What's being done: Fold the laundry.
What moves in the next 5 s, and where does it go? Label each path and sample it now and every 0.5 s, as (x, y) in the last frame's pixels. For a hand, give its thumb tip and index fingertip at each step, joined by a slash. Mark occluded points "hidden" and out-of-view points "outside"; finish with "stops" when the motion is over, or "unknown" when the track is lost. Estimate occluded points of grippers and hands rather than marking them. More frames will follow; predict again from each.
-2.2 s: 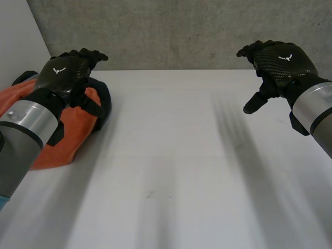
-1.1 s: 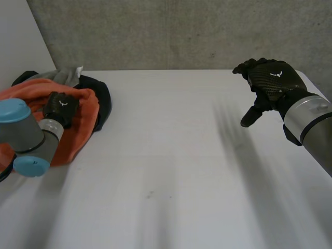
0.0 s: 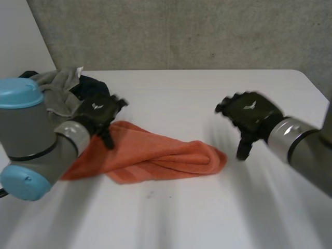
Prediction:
orange towel: (136, 153) (136, 153) (170, 132) (213, 122) (192, 175) (192, 175) (189, 167) (185, 152) (187, 144) (186, 148) (184, 152)
left robot hand: (111, 147)/(127, 104) (95, 165)/(107, 139) (110, 107)/(117, 91) (120, 113)/(127, 91) (120, 165)/(141, 128) (135, 167)/(147, 142) (125, 149)/(133, 135) (119, 131)/(124, 118) (115, 131)/(121, 117) (110, 142)/(117, 126) (105, 153)/(113, 135)
right robot hand: (241, 158)/(217, 110) (209, 175)/(197, 140) (234, 104)/(223, 85) (254, 80)/(238, 58) (240, 168)/(215, 131) (274, 172)/(251, 137) (266, 168)/(245, 142) (266, 142)/(255, 131) (268, 129)/(257, 115) (278, 138)/(267, 124) (288, 147)/(277, 133)

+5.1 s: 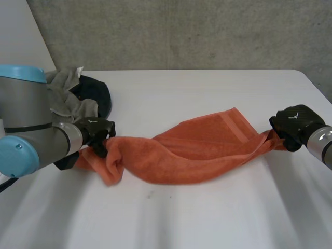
orange towel: (184, 153) (196, 121) (208, 88) (193, 111) (182, 129) (186, 129) (189, 130) (210, 129) (166, 114) (146, 108) (153, 113)
left robot hand: (104, 155)/(112, 137) (108, 106)/(114, 89) (113, 56)/(117, 40) (105, 96)/(114, 72) (101, 129)/(112, 101) (108, 136)/(116, 116) (115, 144)/(120, 131) (73, 56)/(76, 42) outside outside (114, 45)/(120, 29)
right robot hand: (290, 149)/(279, 135) (290, 97)/(281, 83) (290, 46)/(283, 31) (285, 108)/(275, 91) (283, 156)/(270, 137) (292, 147)/(279, 128) (301, 139)/(288, 119) outside outside outside (217, 120)/(196, 85)

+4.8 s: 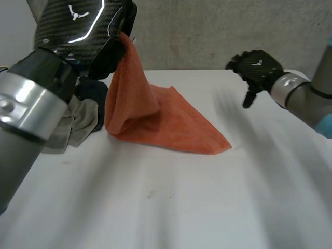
orange towel: (156, 113) (151, 111) (149, 105) (149, 99) (172, 101) (207, 105) (194, 83) (197, 119) (200, 122) (199, 123) (203, 140)
left robot hand: (119, 51)/(126, 35) (107, 34)/(112, 18) (91, 16)/(99, 3) (68, 9)/(76, 1) (49, 40)/(50, 23) (97, 101)/(106, 92) (101, 123)/(106, 109) (96, 125)/(101, 110) (90, 127)/(96, 113) (88, 132)/(94, 116) (81, 169)/(94, 149)
right robot hand: (246, 106)/(227, 68) (201, 126)/(179, 92) (216, 125)/(203, 88) (217, 135)/(210, 103) (294, 68)/(284, 56) (294, 99)/(285, 90) (264, 136)/(244, 120) (272, 151)/(261, 125) (281, 159)/(277, 130) (287, 155)/(283, 135) (288, 151)/(282, 142)

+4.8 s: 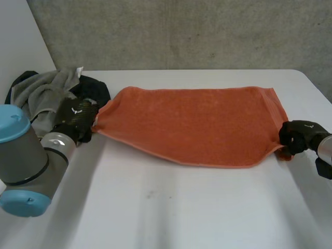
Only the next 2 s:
orange towel: (199, 125) (210, 163) (210, 150) (210, 147) (210, 147)
left robot hand: (88, 139)/(95, 123) (70, 214)/(93, 187) (100, 135)/(107, 120) (113, 132)/(123, 100) (107, 155)/(120, 118)
right robot hand: (288, 151)/(282, 142) outside (315, 131)/(301, 117) (308, 124)/(294, 93) (319, 161)/(305, 128)

